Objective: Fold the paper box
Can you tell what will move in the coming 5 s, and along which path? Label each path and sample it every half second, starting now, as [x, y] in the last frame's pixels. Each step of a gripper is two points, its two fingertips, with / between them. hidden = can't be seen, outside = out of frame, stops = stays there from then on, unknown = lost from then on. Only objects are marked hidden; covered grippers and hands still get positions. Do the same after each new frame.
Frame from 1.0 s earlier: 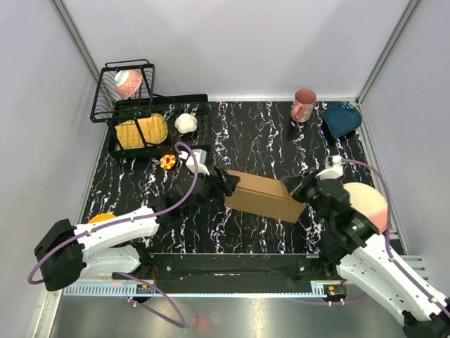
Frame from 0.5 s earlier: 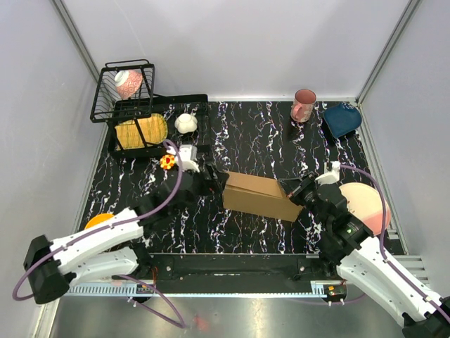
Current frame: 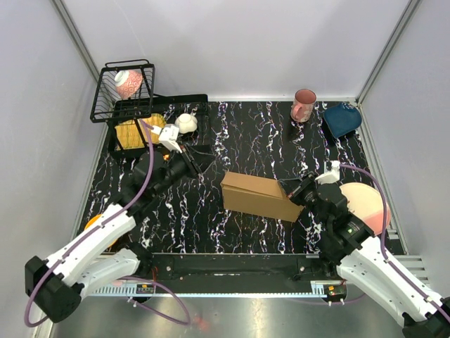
brown cardboard box: [262, 196] [262, 196] [262, 197] [263, 197] [263, 197] [263, 198] [265, 199] [266, 200] [263, 197] [254, 188] [245, 177]
robot's left gripper: [213, 155]/[214, 155] [227, 168]/[227, 168] [228, 173]/[228, 173] [224, 174]/[224, 174] [222, 174]/[222, 174] [238, 193]/[238, 193] [213, 165]/[221, 169] [216, 176]/[233, 178] [225, 183]/[238, 186] [216, 180]/[227, 183] [207, 158]/[221, 160]
robot's right gripper: [280, 181]/[280, 181] [280, 181]/[280, 181] [280, 181]/[280, 181] [279, 181]/[279, 181] [279, 181]/[279, 181] [279, 181]/[279, 181] [282, 182]/[286, 184] [296, 186]/[312, 192] [292, 190]/[306, 197] [284, 180]/[295, 185] [271, 156]/[282, 160]

